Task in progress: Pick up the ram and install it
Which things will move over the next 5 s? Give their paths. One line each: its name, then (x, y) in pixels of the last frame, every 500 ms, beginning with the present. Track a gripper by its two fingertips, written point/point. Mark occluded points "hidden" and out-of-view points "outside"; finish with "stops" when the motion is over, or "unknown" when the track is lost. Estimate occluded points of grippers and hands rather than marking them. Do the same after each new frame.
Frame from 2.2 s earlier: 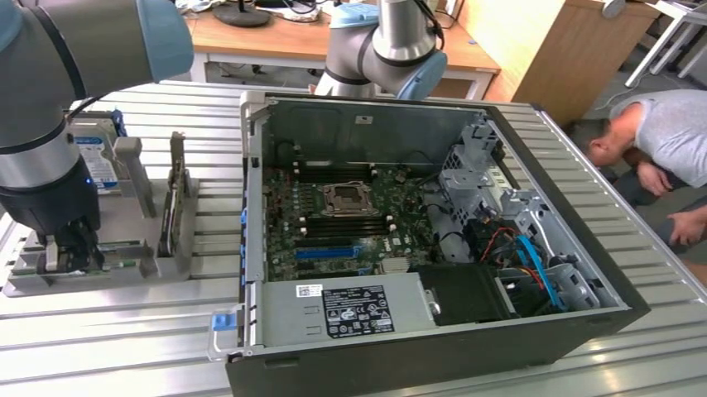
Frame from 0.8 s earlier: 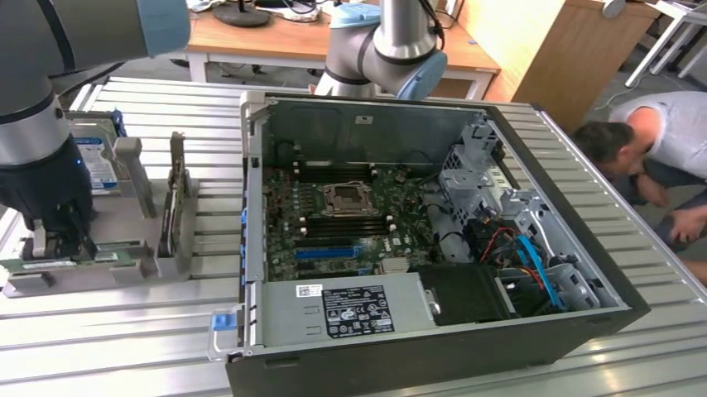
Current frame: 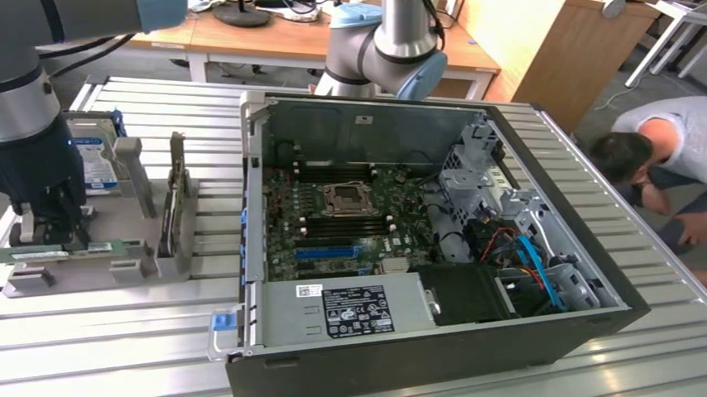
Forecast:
green RAM stick: (56, 251) (51, 243) (45, 234) (40, 225) (35, 216) (29, 208) (24, 199) (19, 189) (12, 179) (9, 173) (8, 172)
black robot gripper: (74, 249)/(76, 245) (68, 241)/(71, 236) (63, 232)/(65, 227) (57, 223)/(59, 218) (51, 213)/(53, 209) (44, 204)/(47, 199) (38, 195)/(41, 190) (31, 185)/(35, 181) (23, 174)/(27, 170) (19, 168)/(22, 163) (18, 167)/(21, 162)

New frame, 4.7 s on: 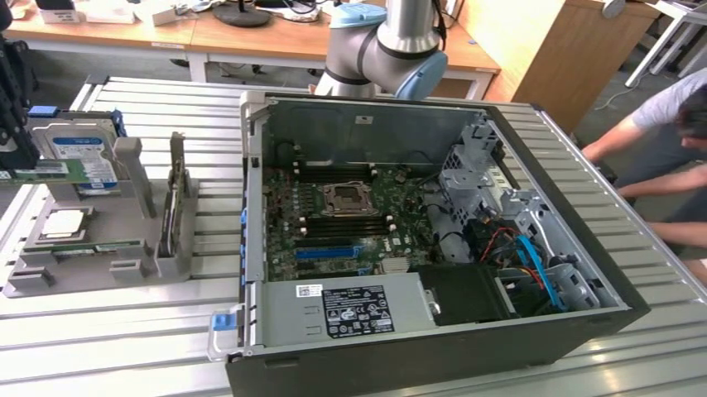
green RAM stick: (8, 172) (8, 172) (6, 169) (5, 168) (8, 168) (17, 168) (28, 168) (42, 168) (56, 168) (67, 168) (87, 168)
black robot gripper: (18, 167)/(21, 162) (18, 167)/(21, 162) (16, 164)/(19, 159) (15, 162)/(18, 158) (19, 162)/(22, 158) (29, 162)/(32, 158) (41, 162)/(44, 158) (58, 162)/(61, 158) (75, 162)/(77, 158) (88, 162)/(91, 158) (109, 162)/(111, 158)

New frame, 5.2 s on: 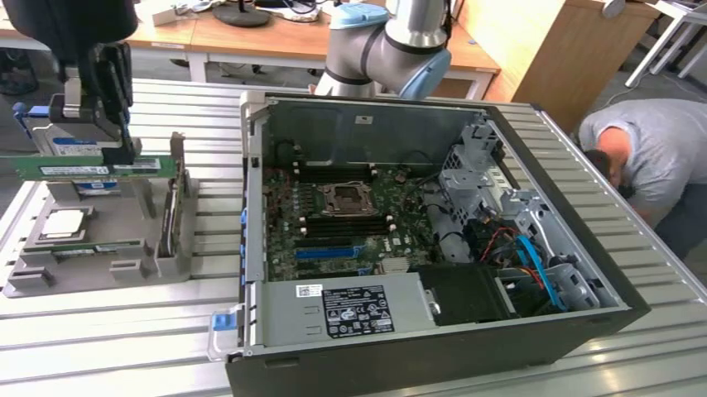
green RAM stick: (95, 168) (111, 168) (126, 168) (141, 168) (158, 168) (176, 168) (195, 168) (213, 168) (230, 168) (244, 168) (258, 168)
black robot gripper: (117, 162)/(119, 158) (135, 162)/(137, 158) (151, 162)/(154, 158) (166, 162)/(168, 158) (182, 163)/(184, 158) (199, 163)/(201, 159) (219, 163)/(220, 159) (236, 163)/(238, 159) (253, 163)/(254, 159) (268, 163)/(269, 159) (282, 163)/(283, 159)

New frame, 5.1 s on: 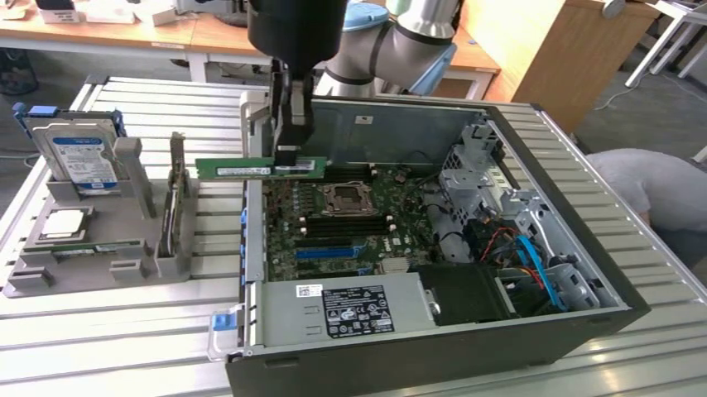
green RAM stick: (261, 168) (276, 168) (290, 169) (304, 169) (313, 169) (321, 169) (329, 169) (335, 169) (341, 169) (345, 169) (347, 168)
black robot gripper: (285, 163)/(286, 159) (300, 164)/(301, 160) (314, 164)/(315, 160) (328, 164)/(329, 160) (337, 164)/(339, 160) (346, 164)/(347, 160) (352, 164)/(353, 160) (358, 164)/(359, 160) (364, 165)/(365, 161) (368, 165)/(368, 161) (371, 165)/(371, 160)

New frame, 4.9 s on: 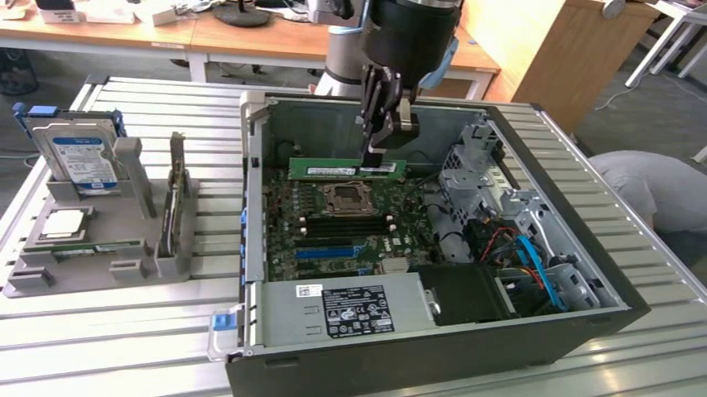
green RAM stick: (347, 169) (347, 166) (348, 163) (348, 162) (350, 162) (356, 162) (365, 163) (365, 163) (363, 159) (361, 154) (359, 149)
black robot gripper: (371, 165)/(371, 161) (371, 163)/(371, 158) (371, 160)/(371, 156) (371, 159)/(371, 154) (374, 159)/(374, 154) (379, 160)/(379, 156) (388, 160)/(388, 156) (388, 160)/(388, 156) (387, 156)/(387, 151) (384, 150)/(384, 146) (381, 146)/(381, 141)

